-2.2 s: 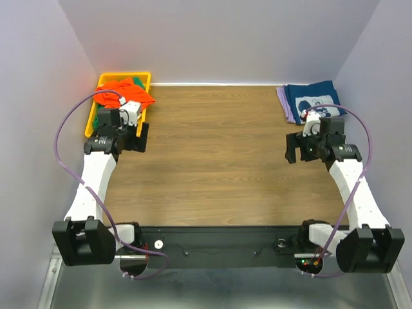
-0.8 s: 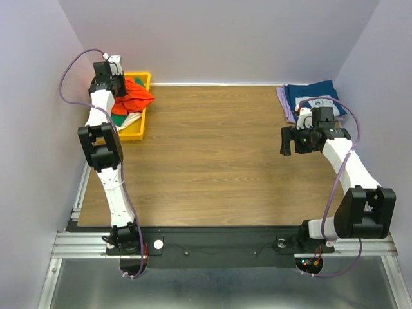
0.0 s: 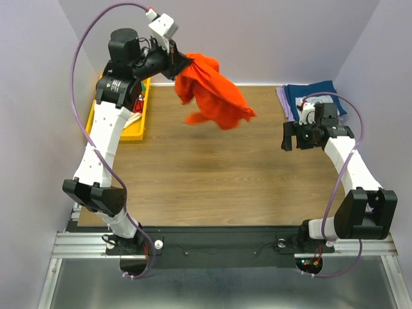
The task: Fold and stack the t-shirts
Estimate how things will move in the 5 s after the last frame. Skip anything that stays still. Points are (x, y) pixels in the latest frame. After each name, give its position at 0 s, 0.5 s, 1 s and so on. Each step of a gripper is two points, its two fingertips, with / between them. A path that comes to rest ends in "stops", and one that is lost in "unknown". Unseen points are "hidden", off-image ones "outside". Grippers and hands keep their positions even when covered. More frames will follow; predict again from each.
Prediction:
orange t-shirt: (212, 92) (225, 146) (223, 155) (223, 155) (223, 155) (225, 152) (232, 149) stops
robot's left gripper: (191, 60)/(191, 60) (158, 147)/(170, 158) (171, 141)/(180, 150) (169, 136)/(181, 142) (173, 139)/(182, 144) (165, 124)/(172, 128) (181, 121)/(191, 131) (215, 123)/(225, 138) (221, 125)/(236, 140) (216, 119)/(228, 130) (223, 120)/(234, 132)
robot's right gripper: (282, 146)/(302, 144) (283, 145)/(301, 142) (257, 166)/(265, 160) (233, 196)/(239, 185) (237, 191)/(237, 191) (218, 144)/(218, 144) (240, 127)/(240, 127) (237, 121)/(237, 121) (232, 115)/(232, 115) stops

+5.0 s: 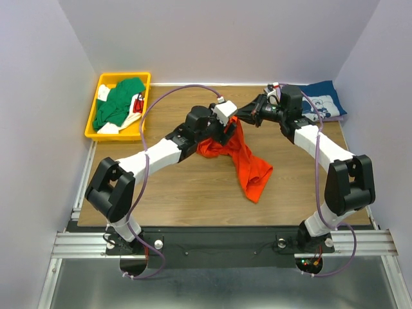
orange t-shirt: (236, 149) (231, 148) (227, 147) (225, 147) (225, 147) (223, 144) (216, 125) (212, 83) (215, 87) (220, 89) (221, 65)
robot's left gripper: (223, 120)/(234, 132) (216, 115)/(216, 115) (200, 107)/(200, 107) (192, 107)/(192, 107) (187, 107)/(187, 107) (183, 106)/(183, 106) (169, 77)/(169, 77) (140, 36)/(140, 36) (140, 49)/(140, 49) (145, 42)/(145, 42) (145, 0)/(145, 0)
robot's right gripper: (231, 114)/(231, 114) (226, 110)/(229, 118) (244, 134)/(254, 132) (241, 196)/(244, 188) (246, 202)/(249, 194) (249, 201)/(250, 198) (269, 117)/(269, 117) (313, 54)/(313, 54) (320, 44)/(320, 44) (308, 42)/(308, 42) (317, 8)/(317, 8)

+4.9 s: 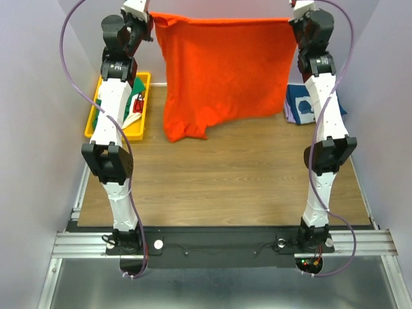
orange t-shirt: (223, 71) (214, 44) (218, 109) (220, 120) (218, 147) (218, 147) (221, 155) (224, 160) (224, 160) (224, 163) (224, 169)
robot's left gripper: (150, 13)/(150, 13) (141, 23)/(141, 23) (156, 108)/(156, 108) (160, 149)/(160, 149) (166, 163)/(167, 171) (172, 148)/(173, 150) (164, 174)/(165, 176) (171, 118)/(173, 122) (177, 107)/(181, 109) (168, 137)/(168, 137) (164, 114)/(170, 118)
robot's right gripper: (310, 19)/(310, 19) (310, 27)/(310, 27) (285, 112)/(285, 112) (293, 144)/(293, 144) (287, 167)/(292, 150) (273, 158)/(278, 152) (282, 168)/(286, 162) (276, 139)/(282, 134) (276, 128)/(283, 124) (278, 136)/(285, 132) (280, 146)/(286, 141)

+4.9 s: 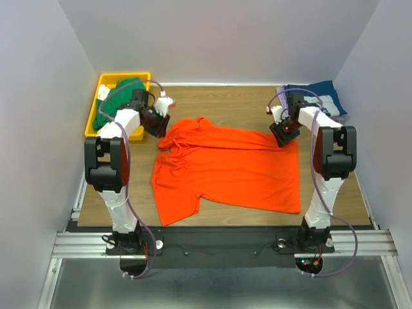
robot's left gripper: (162, 133)/(166, 136) (184, 111)/(191, 115) (192, 119)/(192, 119) (203, 136)/(203, 136) (180, 153)/(182, 163) (186, 130)/(193, 136) (182, 138)/(185, 140) (177, 138)/(177, 138) (174, 137)/(177, 139) (201, 141)/(204, 145) (215, 163)/(218, 167)
robot's right gripper: (281, 147)/(287, 143) (272, 135)/(282, 130) (270, 135)/(280, 131) (269, 133)/(277, 129) (260, 139)/(268, 135) (223, 149)/(228, 146) (218, 152)/(222, 150) (224, 157)/(224, 157) (229, 171)/(229, 171) stops

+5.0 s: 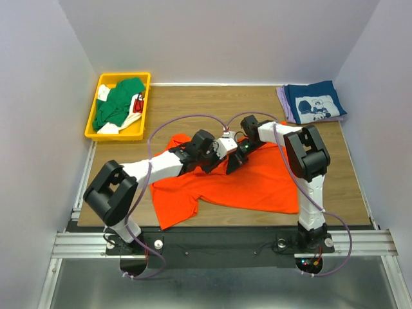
orange t-shirt: (227, 176) (227, 176) (227, 175) (227, 175) (227, 175) (227, 174) (226, 173) (226, 166) (231, 140) (209, 112) (225, 140)
robot's left gripper: (214, 161)/(217, 166) (217, 162)/(220, 166) (210, 160)/(210, 160) (204, 147)/(204, 147) (198, 131)/(198, 131) (194, 120)/(194, 120) (189, 119)/(189, 119) (182, 108)/(182, 108) (164, 78)/(164, 78) (117, 64)/(117, 64) (67, 89)/(67, 89)
robot's right gripper: (226, 174)/(226, 174) (227, 173)/(227, 173) (227, 173)/(227, 173) (242, 152)/(250, 147) (280, 143)/(286, 138) (282, 122)/(287, 119) (280, 123)/(285, 121) (285, 124)/(285, 124) (304, 90)/(304, 90) (340, 59)/(340, 59) (394, 45)/(394, 45)

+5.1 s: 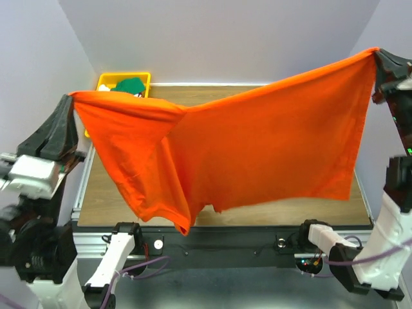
orange t-shirt: (230, 149) (234, 168) (232, 167) (233, 167) (234, 166) (234, 166) (234, 166) (220, 173) (215, 175) stops
robot's left gripper: (75, 87)/(75, 87) (151, 111)/(151, 111) (159, 93)/(159, 93) (162, 98)/(162, 98) (187, 151)/(187, 151) (170, 141)/(177, 147) (168, 152)/(171, 154) (155, 143)/(158, 144) (158, 130)/(164, 134) (162, 145)/(168, 149) (158, 156)/(163, 159)
robot's right gripper: (384, 44)/(384, 44) (303, 106)/(303, 106) (287, 104)/(287, 104) (289, 93)/(289, 93) (288, 110)/(288, 110) (291, 117)/(301, 111) (286, 153)/(290, 149) (276, 172)/(278, 168) (276, 156)/(281, 151) (278, 158)/(283, 154) (276, 177)/(279, 174)

